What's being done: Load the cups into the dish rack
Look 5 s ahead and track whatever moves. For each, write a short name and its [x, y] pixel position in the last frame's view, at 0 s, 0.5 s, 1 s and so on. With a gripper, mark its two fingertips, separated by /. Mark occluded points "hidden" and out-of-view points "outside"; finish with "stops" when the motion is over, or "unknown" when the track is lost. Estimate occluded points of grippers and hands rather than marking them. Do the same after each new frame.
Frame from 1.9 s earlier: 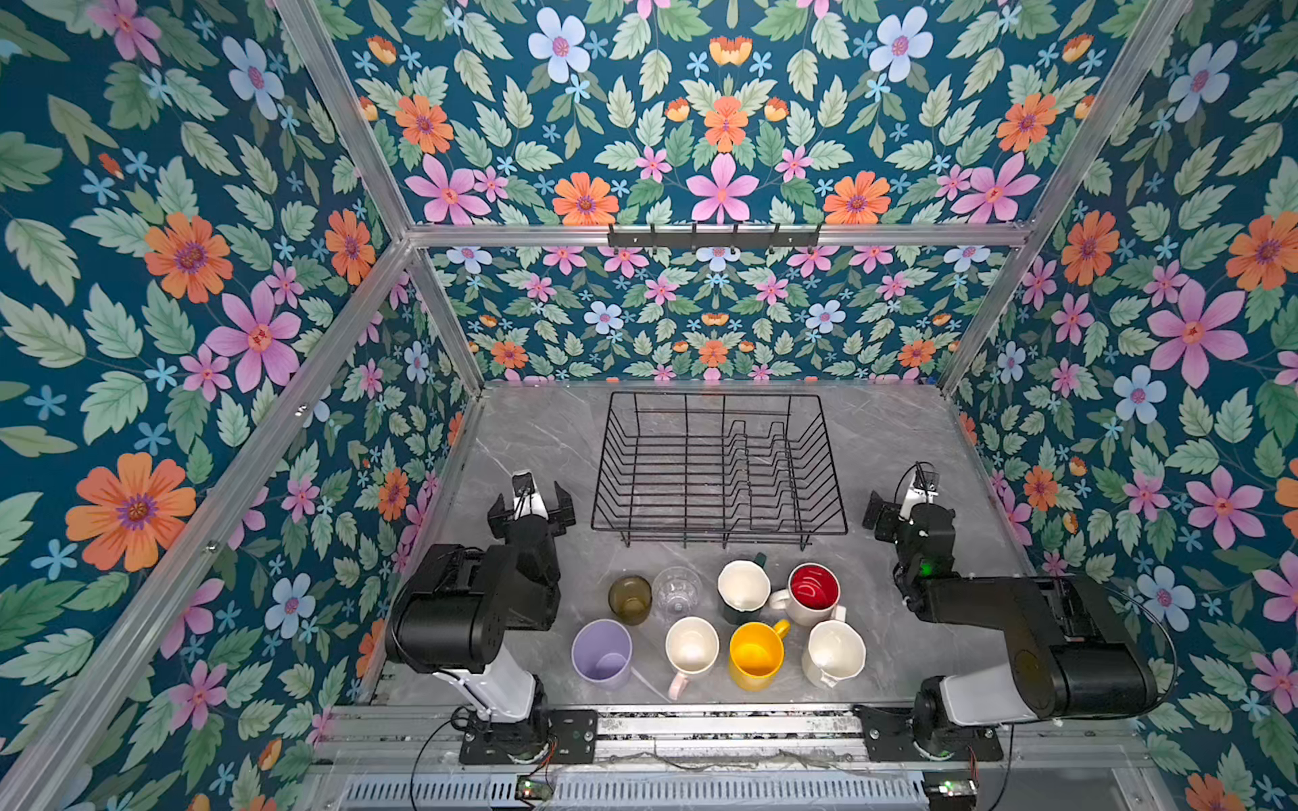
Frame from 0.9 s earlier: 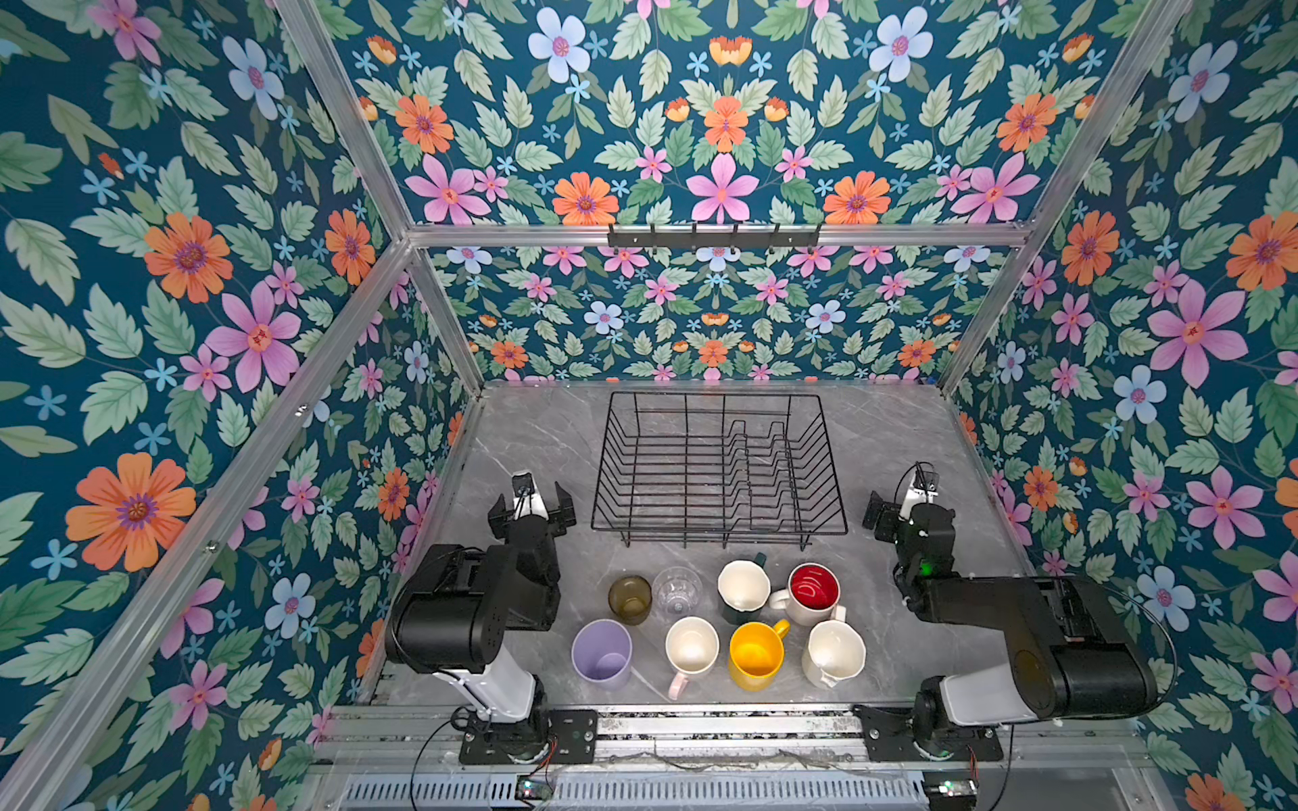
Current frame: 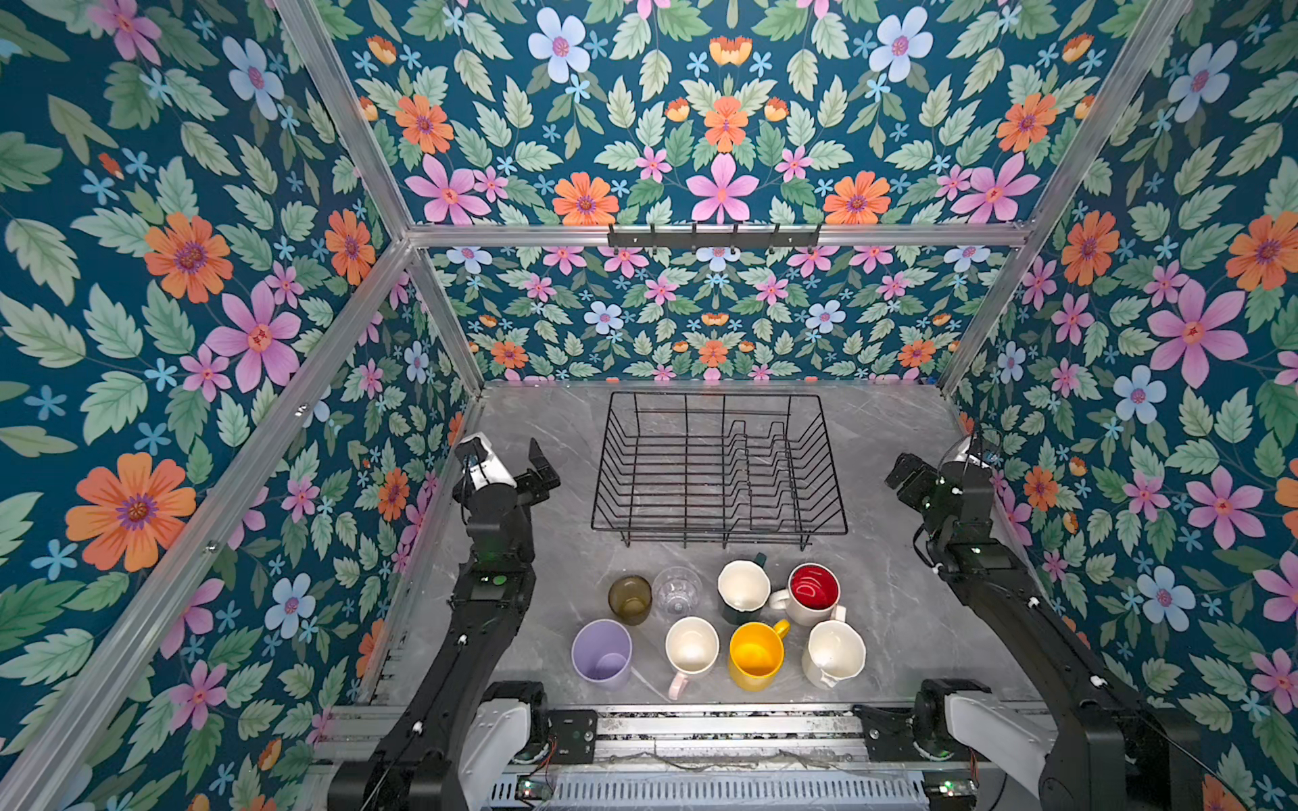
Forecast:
robot's left gripper: [477, 464]/[530, 442] [512, 518]/[558, 502] [532, 593]/[569, 574] [545, 634]/[579, 618] [551, 642]/[583, 629] [558, 644]/[587, 633] [562, 647]/[590, 636] [561, 646]/[588, 635] [564, 645]/[590, 635] [587, 647]/[609, 643] [590, 633]/[596, 632]
robot's right gripper: [901, 457]/[946, 486] [880, 455]/[925, 480] [868, 458]/[911, 481] [864, 458]/[905, 482] stops

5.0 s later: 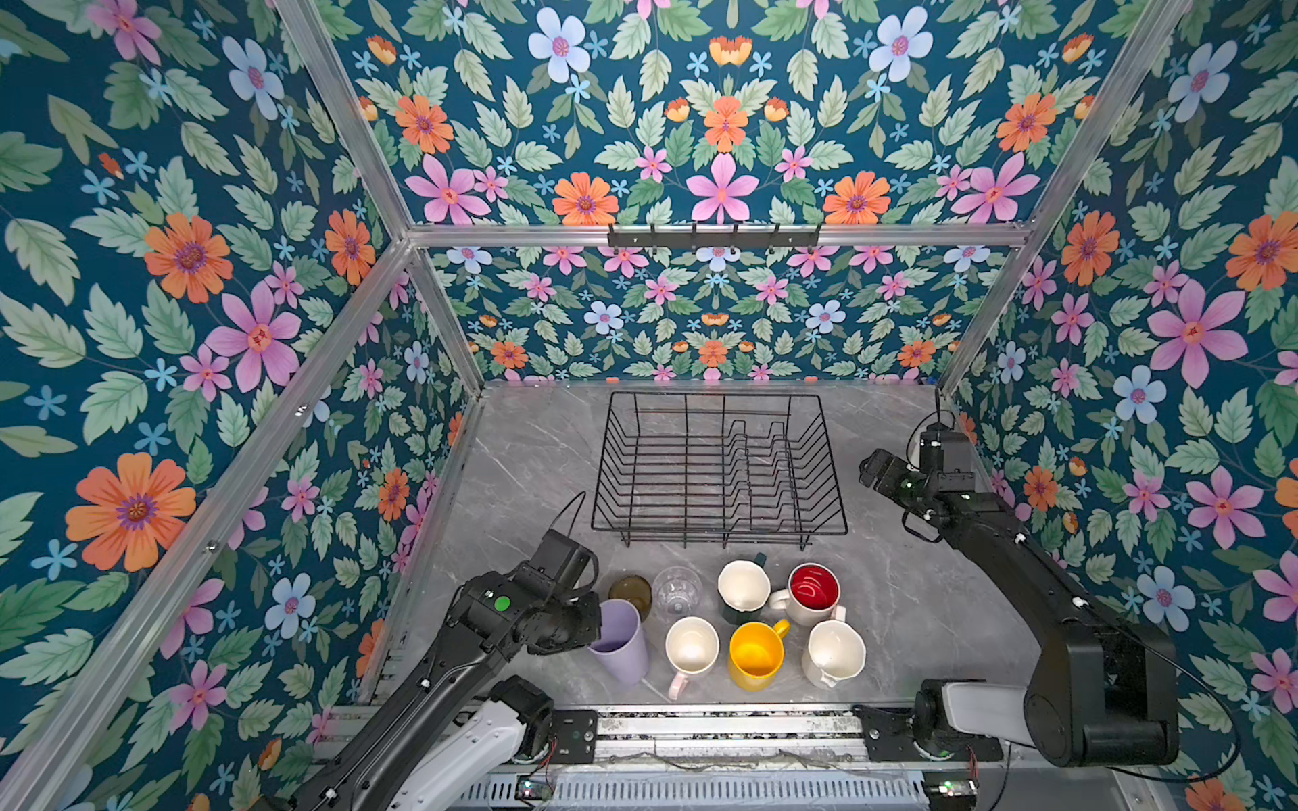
lavender plastic cup: [617, 641] [624, 584] [631, 527] [648, 471] [681, 423] [702, 442] stops
robot's left gripper: [590, 633]/[596, 632] [580, 614]/[583, 614] [572, 531]/[575, 530] [632, 470]/[634, 469] [650, 419]/[652, 418] [669, 436]/[670, 436] stops
robot's right gripper: [862, 465]/[903, 489] [863, 461]/[904, 485] [862, 445]/[901, 467] [835, 437]/[854, 449] [816, 430]/[818, 431] [780, 424]/[778, 421] [752, 441]/[750, 434] [736, 445]/[733, 437] [714, 450]/[711, 442] [707, 453]/[704, 446] [708, 462]/[705, 454]

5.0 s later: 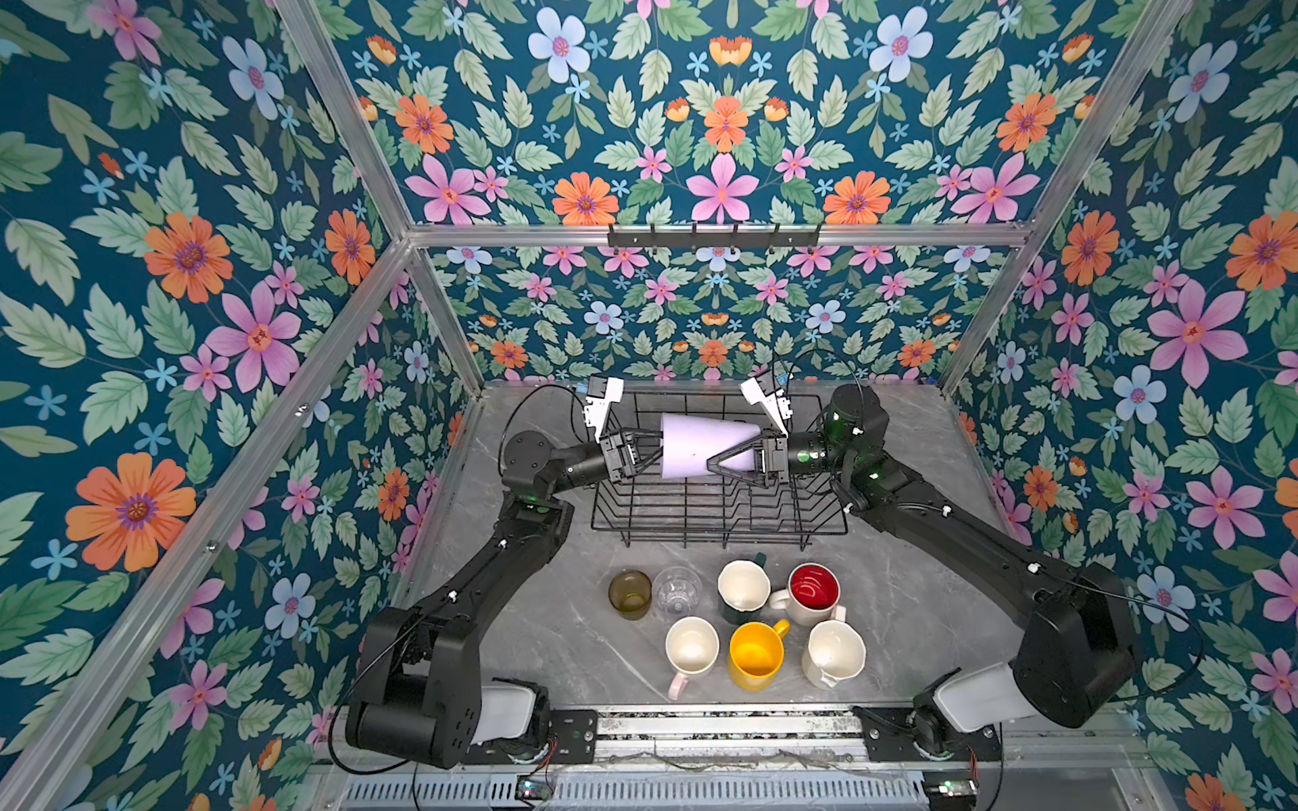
lavender plastic cup: [710, 446] [708, 448] [706, 446] [704, 448] [752, 404] [781, 420] [791, 428] [789, 426] [787, 432] [786, 438] [783, 442]
robot's left gripper: [676, 434]/[676, 435] [676, 436]/[676, 436] [675, 438]/[675, 438] [675, 439]/[675, 439] [659, 435]/[675, 441] [590, 424]/[637, 428] [557, 424]/[611, 431] [545, 416]/[602, 426] stops
robot's right gripper: [708, 462]/[705, 454] [707, 458]/[704, 449] [706, 457]/[704, 451] [705, 456]/[703, 451] [751, 416]/[761, 412] [794, 437]/[827, 432] [786, 432]/[819, 422] [783, 430]/[814, 420] [781, 440]/[811, 430] [779, 449]/[807, 439] [773, 451]/[808, 439]

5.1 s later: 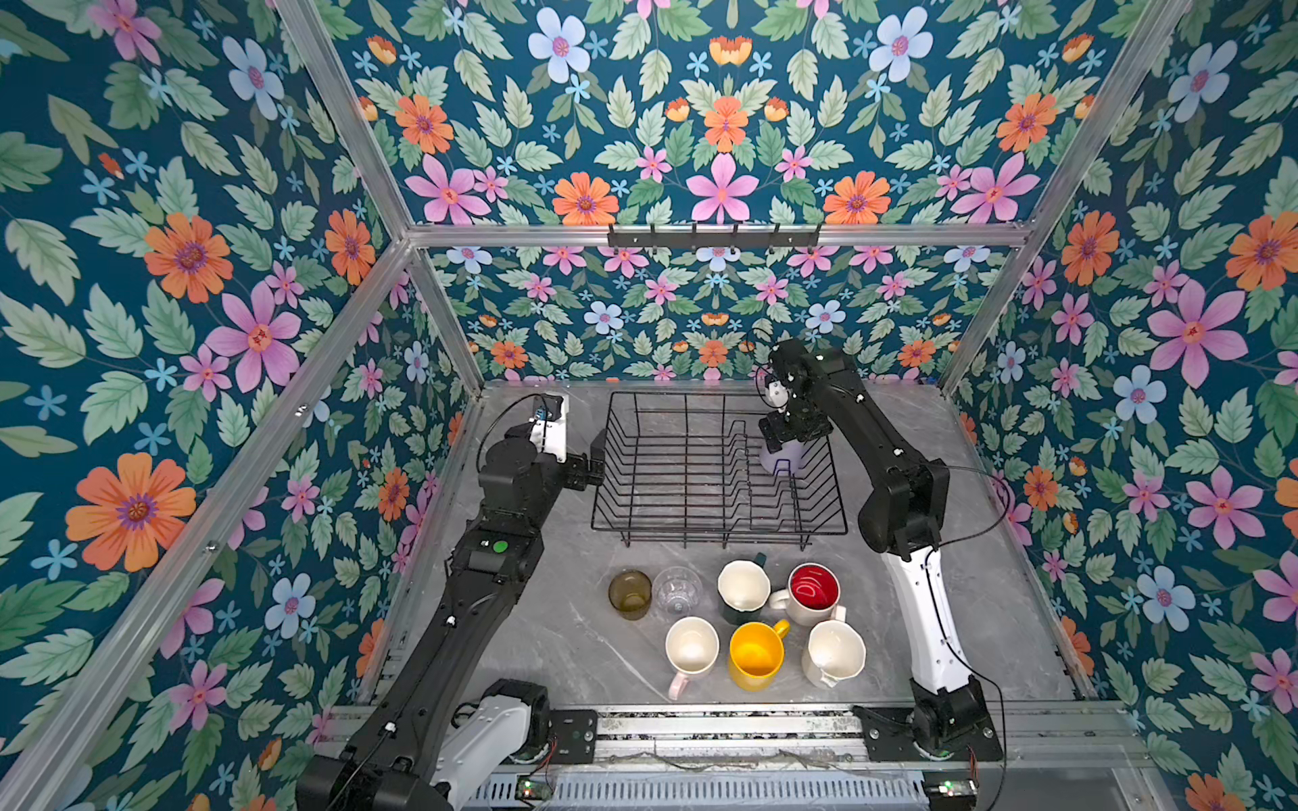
amber textured glass: [631, 598] [631, 598] [631, 598] [631, 598] [631, 598] [631, 598] [631, 597] [631, 594] [629, 586] [612, 578] [614, 512]
robot's left gripper: [545, 420]/[602, 431] [544, 420]/[602, 431] [544, 420]/[601, 430] [534, 427]/[589, 430] [550, 507]/[591, 504] [585, 561]/[616, 556] [596, 589]/[620, 585] [609, 591]/[620, 590] [612, 591]/[615, 590] [597, 582]/[599, 581] [586, 513]/[589, 513]
robot's right gripper: [772, 450]/[807, 439] [774, 432]/[812, 422] [791, 433]/[833, 428] [799, 472]/[842, 470] [805, 478]/[849, 478] [802, 479]/[849, 481] [802, 480]/[849, 481] [802, 482]/[848, 483] [799, 481]/[844, 481] stops

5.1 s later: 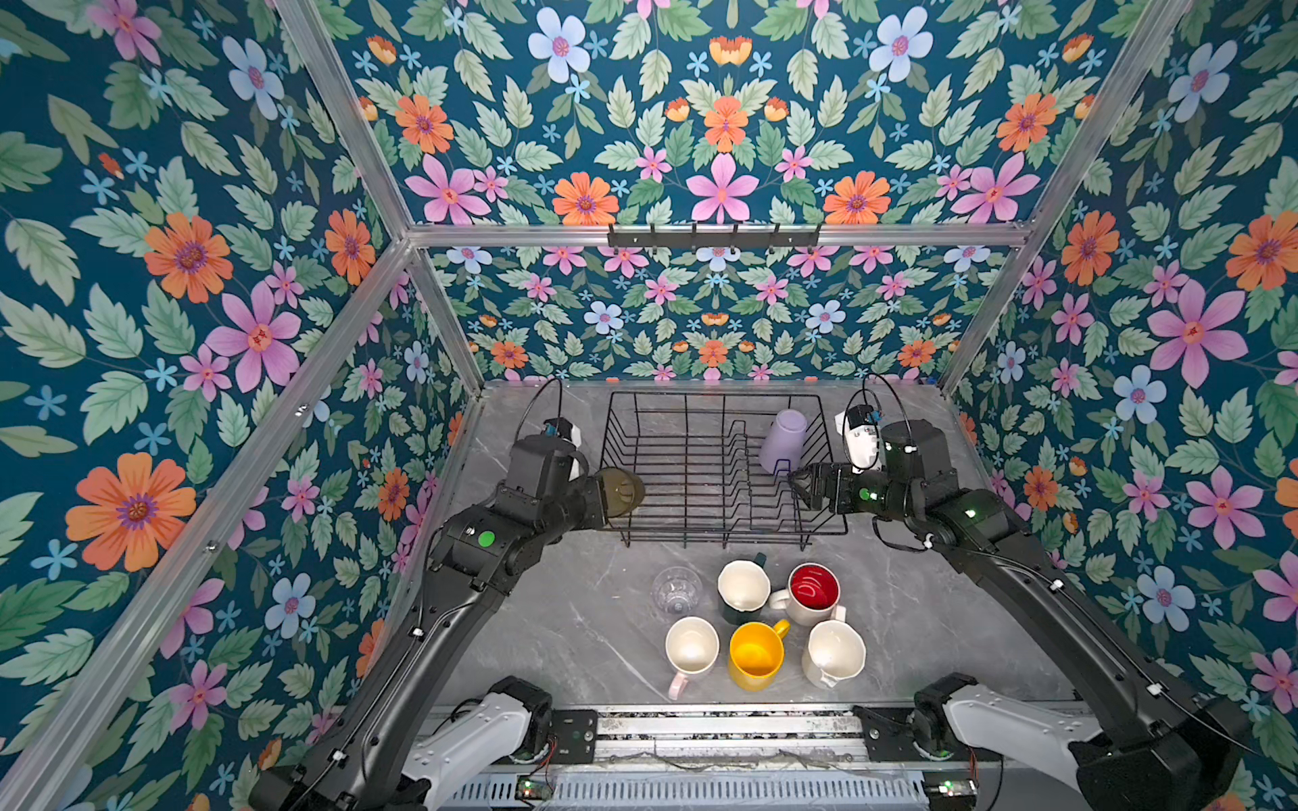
amber textured glass: [614, 493] [688, 470] [700, 473] [700, 475] [702, 476] [700, 476] [700, 476] [700, 476] [702, 472] [713, 466] [759, 461]
robot's left gripper: [599, 492]/[602, 492] [669, 464]/[671, 464] [681, 463]/[682, 464] [683, 465]/[683, 465] [684, 467]/[684, 468] [684, 467]/[684, 468] [684, 468]/[685, 468] [684, 467]/[685, 468] [683, 465]/[686, 466] [673, 461]/[689, 470] [611, 458]/[655, 460]
robot's right gripper: [788, 479]/[828, 478] [765, 476]/[779, 473] [743, 464]/[745, 458] [719, 466]/[719, 460] [703, 470]/[701, 467] [697, 477]/[695, 474] [697, 481]/[694, 478] [697, 480]/[694, 477] [698, 475]/[697, 471] [708, 471]/[710, 466] [751, 470]/[773, 462]

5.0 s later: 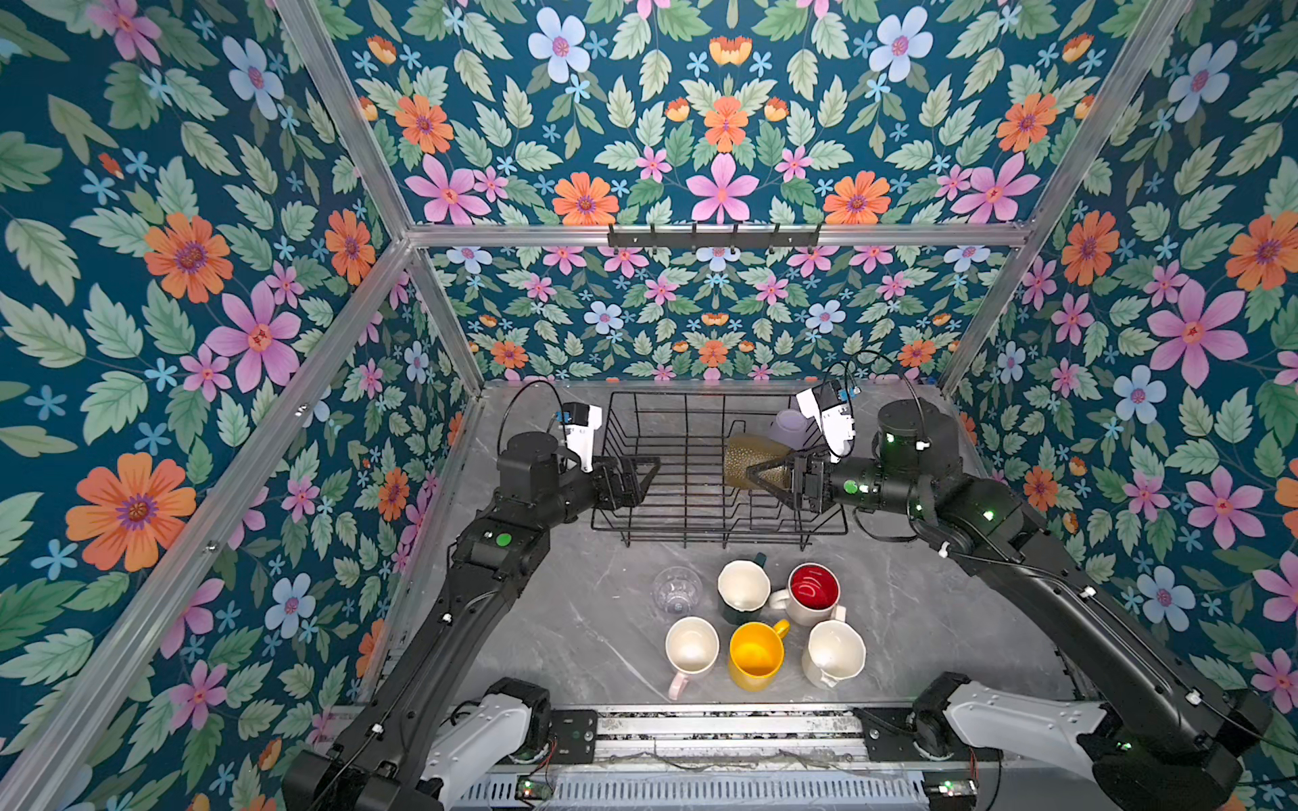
amber textured glass: [759, 462] [767, 440] [750, 419] [746, 429] [744, 436] [742, 440] stops
robot's left gripper: [618, 460]/[659, 462] [550, 446]/[608, 449] [538, 474]/[596, 477] [536, 474]/[595, 477] [537, 475]/[595, 477] [537, 475]/[595, 477] [537, 475]/[596, 478] [538, 475]/[596, 478] [538, 482]/[596, 483] [559, 507]/[611, 507] [590, 537]/[630, 533]
robot's right gripper: [749, 471]/[770, 464] [758, 445]/[790, 436] [740, 424]/[772, 413] [739, 439]/[768, 427] [734, 442]/[762, 430] [731, 448]/[758, 435] [732, 455]/[758, 442] [726, 452]/[762, 435] [710, 431]/[750, 416] [734, 457]/[777, 449] [750, 470]/[794, 465]

